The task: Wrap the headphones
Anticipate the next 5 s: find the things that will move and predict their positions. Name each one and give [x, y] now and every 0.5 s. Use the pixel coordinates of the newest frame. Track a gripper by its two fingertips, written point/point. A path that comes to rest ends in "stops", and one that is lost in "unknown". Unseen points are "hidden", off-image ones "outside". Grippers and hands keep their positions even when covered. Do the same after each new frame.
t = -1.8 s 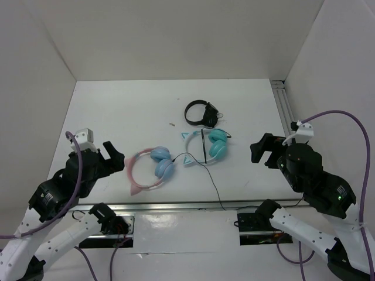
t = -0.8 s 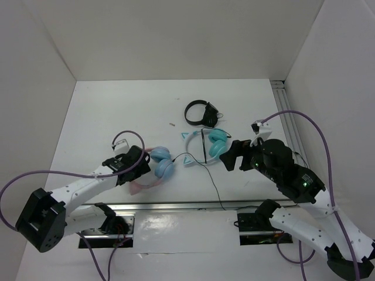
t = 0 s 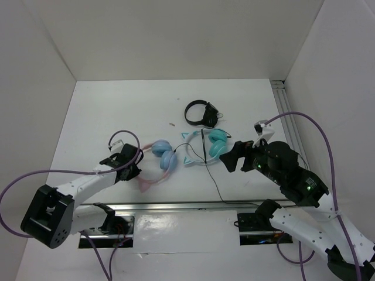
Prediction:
pink and blue cat-ear headphones: [155, 163] [161, 155] [141, 116] [137, 116] [135, 117] [135, 119] [144, 127] [168, 157] [184, 188] [183, 192] [178, 181]
robot's left gripper: [134, 174]/[135, 173] [135, 163]/[137, 162] [109, 124]/[112, 124] [104, 124]/[106, 123] [103, 124]/[106, 123] [102, 126]/[104, 125] [110, 128]/[112, 128] [146, 141]/[148, 142] [172, 170]/[173, 172] [173, 171]/[174, 173] [157, 155]/[159, 157]
robot's right gripper: [220, 155]/[239, 151] [217, 147]/[235, 143] [198, 141]/[214, 133] [197, 138]/[204, 135] [190, 143]/[197, 139] [189, 142]/[191, 141] [206, 139]/[206, 139] [211, 138]/[211, 138] [205, 151]/[205, 151] [203, 151]/[203, 151] [196, 150]/[196, 150]

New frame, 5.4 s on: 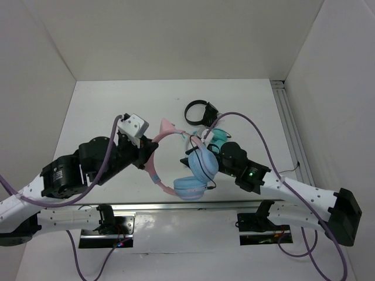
pink and blue cat-ear headphones: [182, 164] [173, 134] [163, 123] [158, 121] [152, 122] [143, 121] [138, 107] [153, 109] [149, 103] [127, 104] [123, 111]
robot's left gripper: [156, 142]/[158, 143] [140, 126]/[142, 126] [127, 118]/[129, 118] [125, 120]/[127, 120] [120, 123]/[123, 123] [108, 122]/[110, 122] [104, 111]/[106, 110] [130, 101]/[132, 101] [116, 103]/[119, 102] [87, 105]/[89, 104] [92, 117]/[94, 117]
robot's right gripper: [180, 160]/[185, 152] [180, 166]/[183, 162] [180, 169]/[180, 168] [169, 170]/[176, 161] [166, 160]/[168, 157] [164, 164]/[164, 164] [161, 179]/[161, 179] [173, 164]/[173, 164] [174, 165]/[174, 165] [180, 156]/[198, 144] [178, 136]/[192, 126]

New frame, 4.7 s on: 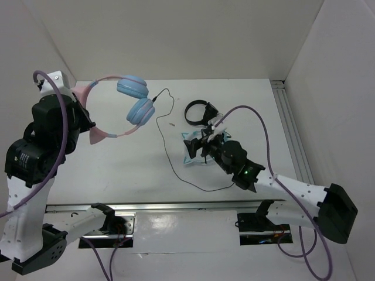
pink and blue cat-ear headphones: [118, 107] [126, 113] [131, 116] [135, 118] [135, 118] [134, 116] [121, 102] [100, 101] [97, 110] [105, 118] [110, 120]
robot's left gripper: [85, 111]/[87, 111] [94, 118]/[96, 117] [99, 119]/[102, 118] [103, 120]/[106, 119] [104, 120]/[107, 120] [104, 120]/[106, 120] [84, 111]/[86, 110] [71, 109]/[73, 108] [51, 122]/[54, 121] [73, 124]/[75, 123] [77, 126]/[79, 125]
robot's right gripper: [184, 140]/[202, 130] [171, 138]/[182, 127] [167, 125]/[176, 118] [162, 123]/[168, 119] [154, 133]/[159, 128] [156, 137]/[156, 137] [157, 146]/[158, 145] [156, 154]/[168, 141] [169, 142]/[185, 133] [167, 141]/[179, 125] [153, 131]/[162, 119]

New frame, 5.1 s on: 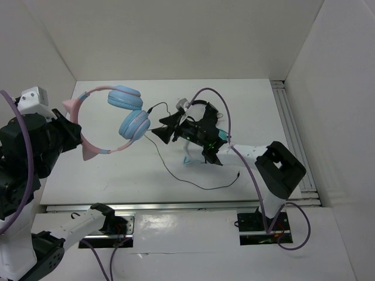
pink and blue cat-ear headphones: [111, 121] [110, 112] [137, 120] [178, 165] [179, 176] [175, 177] [173, 168] [163, 147] [139, 118] [126, 102] [129, 97]
robot's left gripper: [77, 126]/[79, 125] [75, 124]/[78, 123] [111, 116]/[114, 116] [158, 140]/[159, 141] [162, 148]/[164, 150] [161, 150]/[162, 152] [153, 145]/[155, 147] [135, 128]/[137, 129] [105, 113]/[108, 113] [88, 104]/[91, 103] [108, 93]/[110, 92]
robot's right gripper: [152, 129]/[159, 120] [166, 127]/[166, 127] [195, 125]/[195, 125] [202, 131]/[202, 131] [197, 135]/[197, 135] [192, 138]/[192, 138] [178, 140]/[178, 140] [162, 132]/[165, 128] [154, 143]/[154, 143] [156, 163]/[156, 163] [165, 160]/[165, 160]

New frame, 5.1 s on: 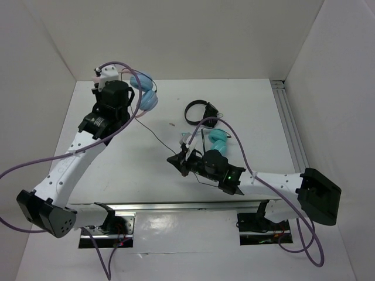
pink and blue cat-ear headphones: [129, 95] [143, 112] [159, 129] [172, 146] [166, 151] [156, 142] [144, 129] [141, 129] [140, 129] [137, 124] [148, 106]
robot's left gripper: [102, 97]/[104, 97] [117, 111]/[119, 111] [141, 126]/[143, 127] [149, 131]/[151, 132] [140, 139]/[142, 140] [120, 129]/[122, 130] [109, 123]/[112, 123] [108, 125]/[110, 125] [106, 125]/[108, 125] [100, 124]/[103, 124] [117, 105]/[120, 105]
robot's right gripper: [167, 159]/[167, 159] [169, 136]/[169, 136] [176, 111]/[176, 111] [184, 108]/[184, 108] [174, 117]/[174, 116] [155, 144]/[155, 144] [146, 150]/[146, 148] [147, 154]/[148, 149] [149, 155]/[149, 155] [155, 159]/[155, 159] [162, 160]/[162, 160]

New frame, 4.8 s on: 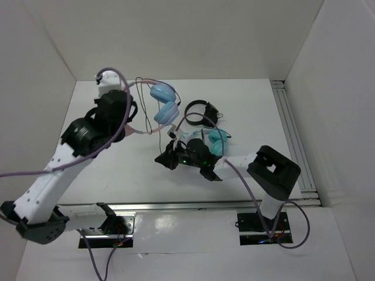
pink and blue cat-ear headphones: [149, 108] [146, 103] [146, 107] [154, 122] [150, 112] [140, 95] [128, 94] [132, 108] [148, 130] [166, 159] [167, 165]
robot's left gripper: [116, 108]/[118, 108] [106, 103]/[108, 102] [120, 107]/[122, 107] [130, 124]/[132, 124] [124, 111]/[126, 111] [113, 100]/[115, 100] [99, 103]/[101, 102] [101, 120]/[103, 119] [126, 127]/[128, 127] [145, 152]/[147, 152] [144, 152]/[146, 153]
robot's right gripper: [156, 158]/[156, 158] [162, 167]/[162, 167] [177, 149]/[177, 149] [197, 106]/[197, 106] [192, 128]/[192, 128] [182, 138]/[182, 138] [169, 153]/[169, 153] [157, 158]/[157, 158] [165, 139]/[165, 139] [176, 137]/[176, 137] [176, 140]/[177, 138]

